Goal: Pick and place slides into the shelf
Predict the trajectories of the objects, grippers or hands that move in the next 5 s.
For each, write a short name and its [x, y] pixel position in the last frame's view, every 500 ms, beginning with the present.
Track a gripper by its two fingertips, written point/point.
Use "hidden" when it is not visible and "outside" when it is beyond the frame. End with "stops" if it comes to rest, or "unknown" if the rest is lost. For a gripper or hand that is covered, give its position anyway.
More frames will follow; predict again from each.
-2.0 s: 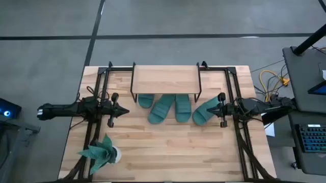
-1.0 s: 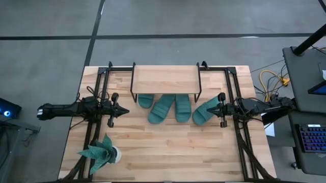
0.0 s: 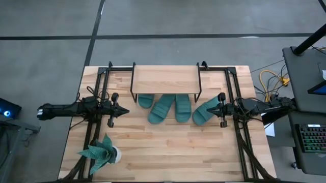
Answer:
robot's left gripper: [129, 112]/[129, 112] [129, 112]/[129, 112] [129, 112]/[129, 112] [129, 112]/[129, 112] [129, 112]/[129, 112] [129, 112]/[129, 112] [129, 112]/[129, 112] [129, 112]/[129, 112] [129, 112]/[129, 112] [128, 106]/[128, 106] [125, 105]/[125, 107]
robot's right gripper: [206, 110]/[206, 110] [206, 110]/[206, 110] [206, 110]/[206, 110] [206, 110]/[206, 110] [206, 110]/[206, 110] [206, 110]/[206, 110] [206, 110]/[206, 110] [206, 110]/[206, 110] [206, 110]/[206, 110] [211, 105]/[211, 105] [211, 114]/[211, 114]

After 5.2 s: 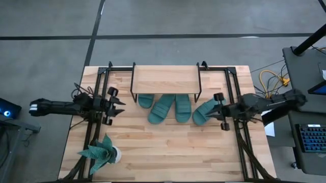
teal slide sandal: [209, 110] [209, 110] [209, 110] [209, 110] [209, 110] [209, 109] [210, 108] [210, 106] [210, 107] [207, 113] [204, 118]
robot's left gripper: [128, 107]/[127, 112] [130, 108]/[126, 116] [135, 111]/[131, 119] stops
robot's right gripper: [204, 117]/[204, 116] [197, 130]/[195, 126] [197, 132]/[197, 129] [203, 122]/[204, 120] [200, 120]/[201, 117] [204, 118]/[205, 115] [207, 114]/[208, 112] [207, 112]/[207, 112] [207, 112]/[207, 112] [205, 116]/[205, 116] [204, 120]/[204, 120]

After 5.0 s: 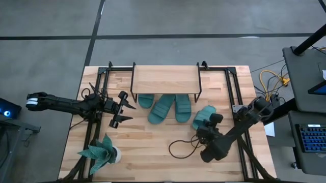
teal slide sandal: [204, 118] [199, 121] [197, 121] [195, 121] [193, 119] [191, 116] [190, 112] [188, 105] [188, 98] [188, 91] [189, 85]
robot's right gripper: [204, 120]/[204, 120] [200, 122]/[200, 122] [198, 122]/[198, 122] [196, 122]/[196, 122] [194, 121]/[194, 121] [194, 118]/[194, 118] [194, 115]/[194, 115] [192, 109]/[192, 109] [191, 101]/[191, 101] [190, 93]/[190, 93] [190, 87]/[190, 87]

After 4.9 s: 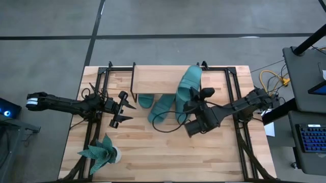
teal slide sandal: [189, 85] [188, 86] [185, 88] [180, 92] [176, 95] [172, 98] [168, 101] [166, 98] [163, 96] [160, 94] [158, 92]
robot's right gripper: [190, 87]/[191, 87] [189, 88]/[189, 88] [188, 88]/[188, 88] [183, 93]/[183, 92] [179, 95]/[179, 95] [172, 100]/[172, 100] [169, 103]/[169, 103] [167, 99]/[167, 99] [166, 96]/[166, 96] [167, 93]/[167, 93] [160, 93]/[160, 93]

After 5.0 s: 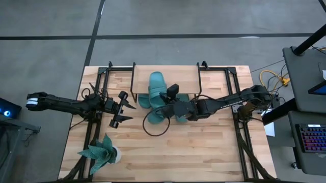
teal slide sandal: [158, 92] [157, 90] [154, 87] [147, 82] [146, 77] [146, 76] [146, 80] [144, 85] stops
robot's left gripper: [136, 109]/[133, 117] [133, 107]/[131, 115] [125, 109]/[123, 117] stops
robot's right gripper: [160, 93]/[160, 93] [160, 91]/[160, 91] [156, 92]/[156, 92] [149, 84]/[149, 84] [146, 82]/[146, 82] [149, 82]/[149, 82] [148, 84]/[148, 83] [146, 87]/[146, 87] [147, 86]/[147, 86] [146, 87]/[146, 87] [145, 89]/[145, 89]

